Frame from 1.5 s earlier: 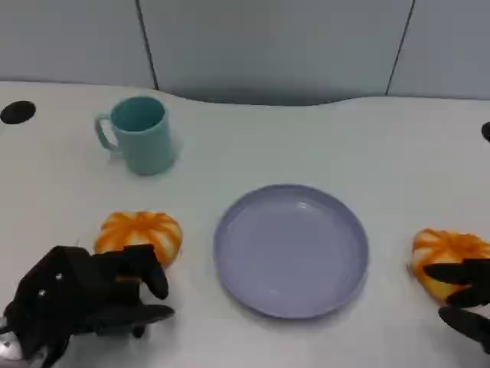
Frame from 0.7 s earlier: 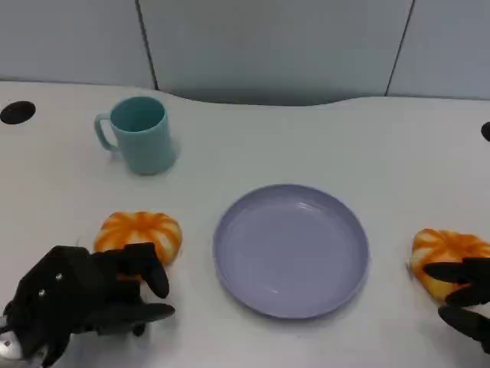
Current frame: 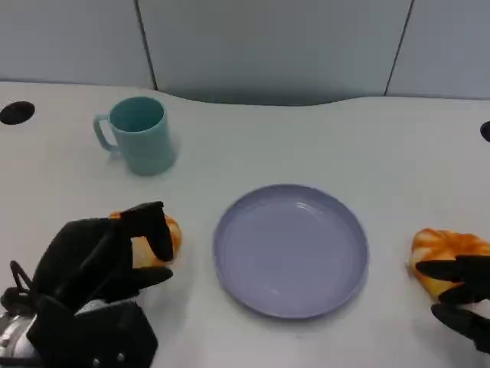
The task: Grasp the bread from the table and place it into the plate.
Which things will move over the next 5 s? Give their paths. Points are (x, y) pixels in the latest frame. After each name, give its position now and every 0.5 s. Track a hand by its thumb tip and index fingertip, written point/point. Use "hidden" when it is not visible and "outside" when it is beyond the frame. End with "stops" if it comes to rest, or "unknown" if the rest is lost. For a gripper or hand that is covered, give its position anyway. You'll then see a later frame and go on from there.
orange striped ring bread: (138, 245) (138, 245) (138, 245) (138, 245) (138, 245) (138, 245) (137, 243) (135, 239) (133, 233) (132, 229) (130, 226)
hand on the left: (171, 273)/(167, 258) (155, 277)/(168, 236) (139, 281)/(170, 213) (133, 281)/(165, 210) (130, 276)/(159, 205) (136, 281)/(160, 218) (139, 282)/(160, 222) (137, 277)/(156, 218) (136, 270)/(150, 212) (130, 264)/(146, 205) (129, 261)/(143, 206)
hand on the right: (433, 308)/(417, 266) (427, 309)/(412, 266) (422, 309)/(407, 267) (421, 309)/(407, 267) (421, 311)/(407, 269) (422, 312)/(407, 270) (423, 312)/(407, 269) (424, 313)/(407, 270) (426, 315)/(408, 271) (428, 312)/(411, 268) (428, 310)/(412, 266)

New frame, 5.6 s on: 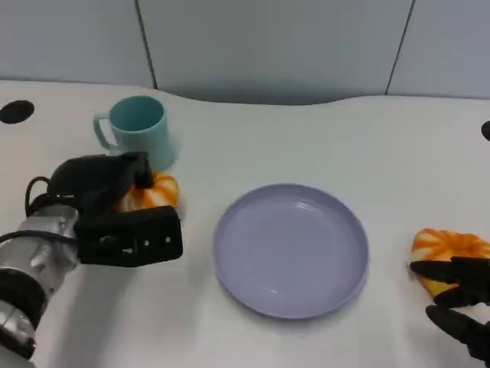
orange striped ring bread: (137, 201) (173, 151) (238, 178) (280, 210) (277, 227) (280, 264) (281, 271) stops
hand on the left: (129, 239)/(144, 186) (155, 189)/(178, 142) (212, 210)/(245, 169) (252, 237)/(290, 202) (249, 248)/(290, 213) (243, 260)/(299, 226) (239, 240)/(302, 193) (216, 219)/(267, 157) (174, 243)/(196, 183) (171, 287)/(175, 262) (172, 300)/(160, 291)
hand on the right: (427, 310)/(411, 266) (425, 310)/(409, 267) (423, 310)/(408, 267) (421, 311)/(405, 268) (417, 311)/(403, 268) (417, 311)/(402, 268) (417, 310)/(402, 268) (419, 311)/(403, 269) (421, 314)/(406, 271) (424, 314)/(409, 271) (438, 314)/(423, 272)

